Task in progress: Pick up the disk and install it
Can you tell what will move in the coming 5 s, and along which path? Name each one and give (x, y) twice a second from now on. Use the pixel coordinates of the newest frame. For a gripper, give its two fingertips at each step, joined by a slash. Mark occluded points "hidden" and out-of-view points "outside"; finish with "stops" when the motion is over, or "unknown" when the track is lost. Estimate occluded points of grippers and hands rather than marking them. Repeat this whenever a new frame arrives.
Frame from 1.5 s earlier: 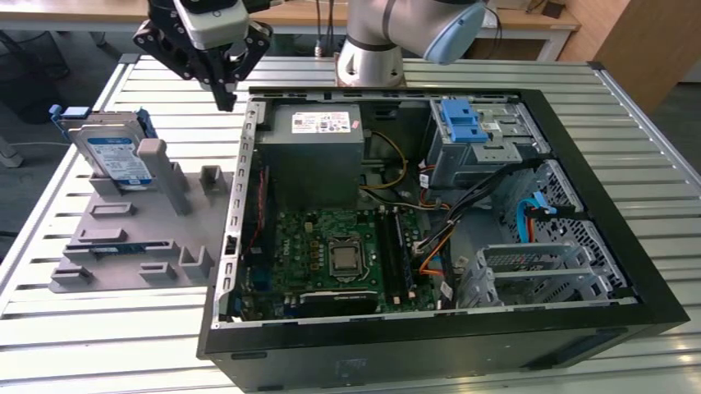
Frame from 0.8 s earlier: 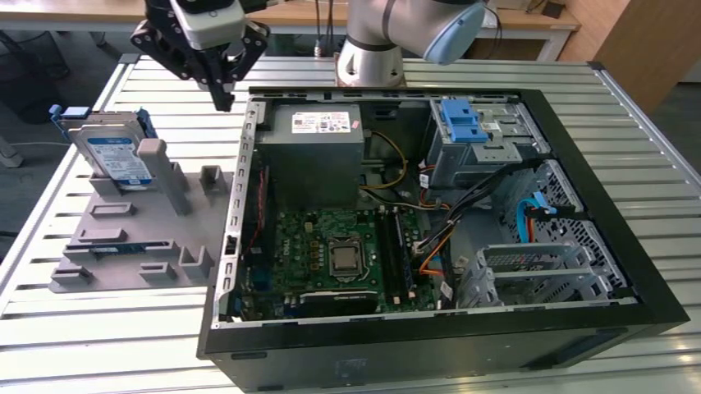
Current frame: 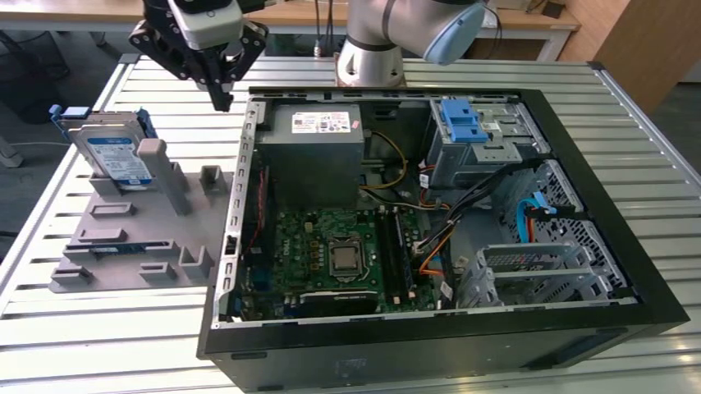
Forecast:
gripper: (226, 110)/(225, 110) (224, 110)/(223, 110) (223, 110)/(222, 110) (221, 110)/(221, 110) (220, 110)/(219, 110) (219, 110)/(218, 110) (217, 110)/(217, 110) (215, 110)/(215, 110) (213, 110)/(212, 110) (208, 108)/(207, 108) (201, 107)/(201, 107)

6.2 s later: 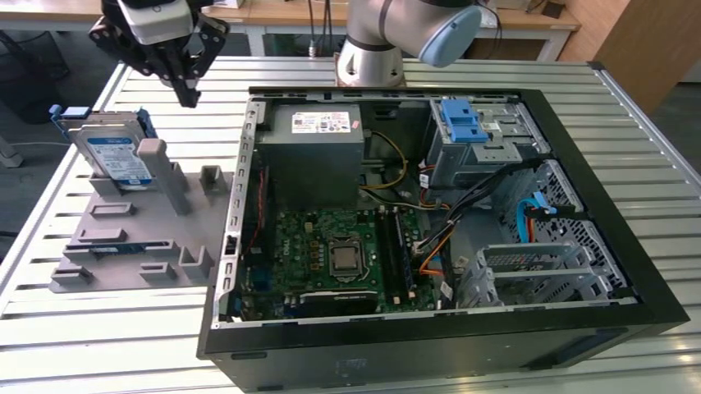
gripper: (192, 106)/(192, 106) (190, 106)/(189, 106) (188, 106)/(187, 106) (185, 106)/(184, 106) (182, 106)/(182, 106) (180, 106)/(179, 106) (178, 106)/(177, 106) (176, 105)/(175, 105) (173, 105)/(173, 105) stops

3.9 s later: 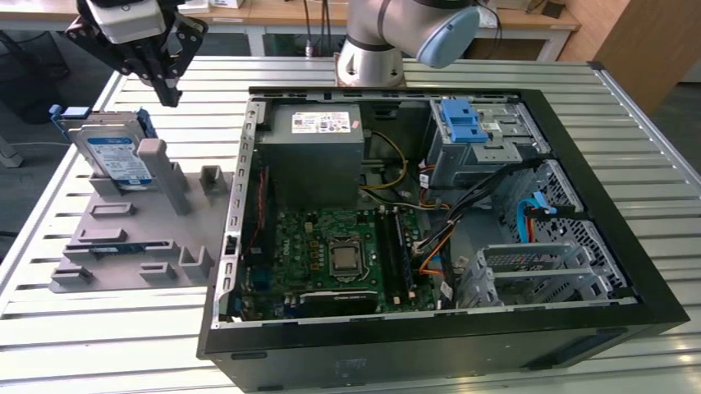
gripper: (174, 105)/(173, 105) (171, 105)/(171, 105) (169, 105)/(168, 105) (166, 105)/(166, 105) (164, 105)/(163, 105) (161, 105)/(161, 105) (158, 105)/(158, 105) (155, 105)/(154, 105) (145, 103)/(145, 103) (134, 100)/(134, 100) (122, 99)/(121, 99)

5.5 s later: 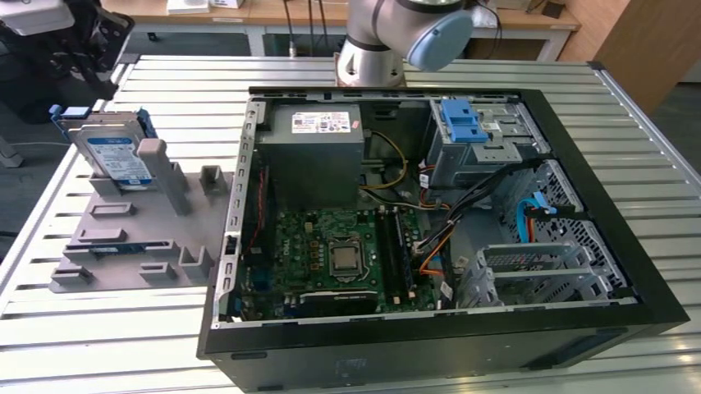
gripper: (108, 99)/(108, 99) (96, 98)/(96, 98) (84, 97)/(83, 97) (73, 95)/(73, 95) (62, 93)/(62, 93) stops

